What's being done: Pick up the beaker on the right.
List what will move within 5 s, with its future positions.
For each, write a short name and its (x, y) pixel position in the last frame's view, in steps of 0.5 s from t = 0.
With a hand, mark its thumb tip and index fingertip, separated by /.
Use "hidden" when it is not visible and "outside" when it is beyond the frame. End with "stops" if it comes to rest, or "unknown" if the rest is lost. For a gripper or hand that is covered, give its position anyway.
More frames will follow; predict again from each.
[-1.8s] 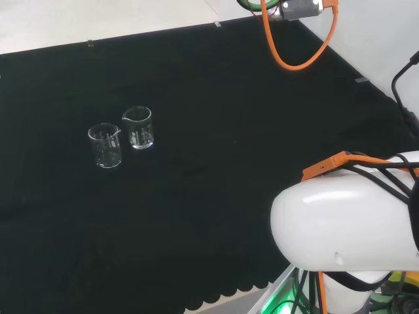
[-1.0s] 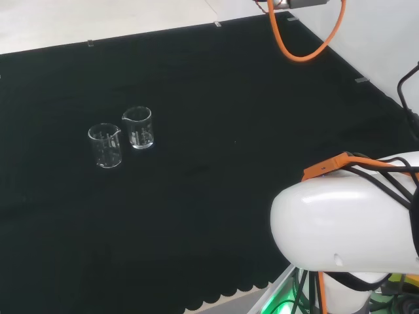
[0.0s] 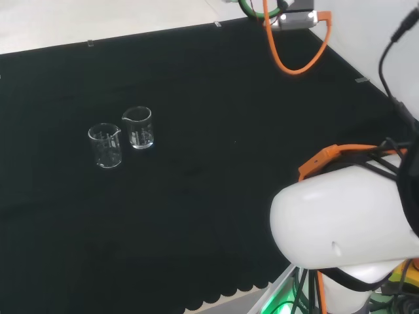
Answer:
black and white robot hand: outside outside (193, 31)/(200, 6) (184, 46)/(189, 18) (176, 55)/(182, 23) (173, 73)/(175, 41) (171, 92)/(168, 61) (166, 105)/(160, 75) (162, 114)/(155, 83) (159, 119)/(153, 88) (156, 122)/(152, 92)

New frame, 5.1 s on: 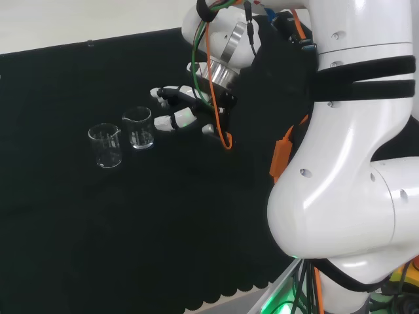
black and white robot hand: (156, 123)/(151, 92) (150, 126)/(146, 95) (147, 127)/(143, 97) (144, 128)/(142, 98) (142, 129)/(140, 99) (139, 130)/(137, 101) (135, 132)/(133, 102) (134, 132)/(131, 103) (132, 134)/(129, 107) (131, 135)/(128, 107) (129, 135)/(127, 114)

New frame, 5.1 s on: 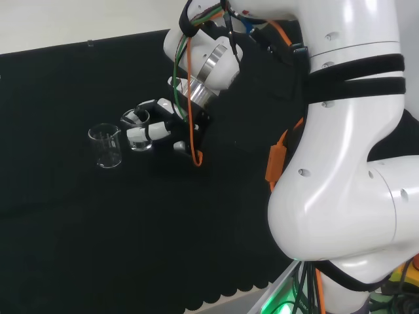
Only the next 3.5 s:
clear glass beaker with liquid: (137, 130) (138, 124) (141, 118) (143, 115) (145, 112) (146, 110) stops
black and white robot hand: (128, 135)/(127, 116) (129, 131)/(128, 111) (132, 124)/(132, 103) (134, 122)/(134, 101) (136, 121)/(135, 99) (138, 120)/(136, 97) stops

